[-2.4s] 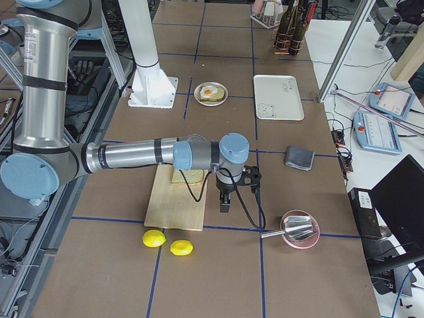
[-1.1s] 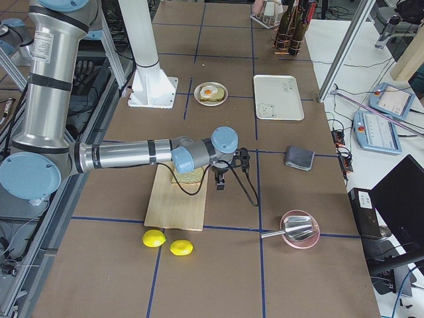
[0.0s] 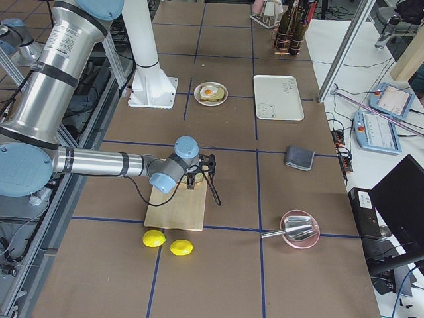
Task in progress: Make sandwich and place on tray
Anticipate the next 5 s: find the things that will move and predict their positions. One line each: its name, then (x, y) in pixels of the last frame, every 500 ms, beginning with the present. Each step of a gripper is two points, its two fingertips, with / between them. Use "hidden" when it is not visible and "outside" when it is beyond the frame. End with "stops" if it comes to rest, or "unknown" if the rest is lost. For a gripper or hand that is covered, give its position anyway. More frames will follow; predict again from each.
plain bread slice: (187, 176) (187, 176) (187, 176) (188, 172) (189, 163) (198, 137) (209, 99) (211, 91) stops
robot's left gripper: outside outside outside outside outside outside outside outside outside outside (237, 9)/(234, 11)
robot's right gripper: (193, 170)/(193, 185) (190, 173)/(189, 188) (187, 177)/(186, 187) (187, 180)/(187, 182) (187, 167)/(187, 169) (196, 140)/(196, 141) (208, 101)/(208, 102) (208, 89)/(208, 90) (210, 90)/(210, 91) (211, 92)/(210, 94) (216, 88)/(213, 100)

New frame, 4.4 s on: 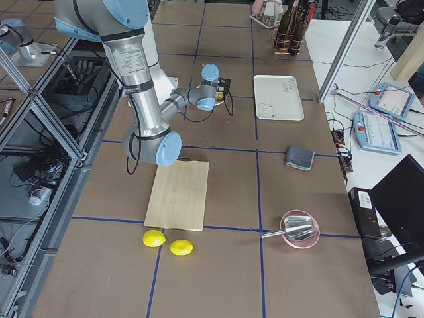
plain bread slice: (211, 89) (212, 90) (213, 90) (213, 90) (213, 90) (213, 90) (213, 89) (215, 87) (221, 84) (249, 80) (267, 82)
round white plate: (211, 94) (211, 94) (211, 94) (211, 94) (211, 94) (211, 94) (211, 93) (214, 91) (219, 89) (248, 85) (266, 87)
bread slice with fried egg: (211, 93) (211, 93) (211, 93) (211, 93) (211, 93) (211, 93) (212, 93) (214, 91) (219, 89) (249, 85) (266, 87)
robot's left gripper: outside (238, 2)/(235, 4) (230, 36)/(230, 37) (213, 68)/(215, 69) (209, 78)/(210, 80) (209, 82)/(210, 83) (209, 84)/(209, 85) (209, 85)/(209, 85) (214, 78)/(214, 79) (237, 74)/(238, 74) (261, 80)/(262, 80)
robot's right gripper: (211, 93)/(210, 94) (214, 88)/(211, 98) (224, 96)/(219, 112) (228, 104)/(223, 120) (228, 105)/(223, 121) (228, 106)/(223, 121) (228, 106)/(223, 122) (228, 106)/(223, 122) (227, 107)/(222, 123) (226, 109)/(221, 125) (226, 110)/(221, 126)

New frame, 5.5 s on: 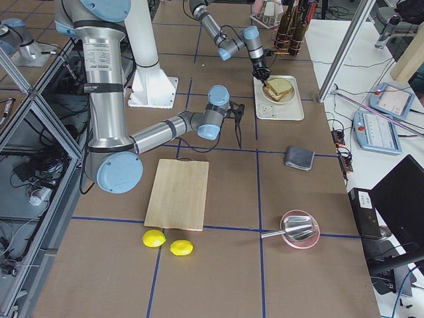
robot's left gripper: (265, 84)/(266, 84) (265, 85)/(266, 85) (262, 88)/(263, 88) (257, 85)/(261, 85) (245, 68)/(248, 68) (232, 46)/(233, 47) (233, 18)/(232, 20) outside outside outside outside
robot's right gripper: (225, 110)/(220, 126) (225, 109)/(220, 125) (225, 109)/(220, 125) (225, 109)/(220, 125) (229, 111)/(223, 127) (237, 129)/(233, 147) (240, 152)/(241, 172) (230, 168)/(235, 190) (219, 183)/(223, 206) (208, 190)/(210, 213) (209, 189)/(211, 212)

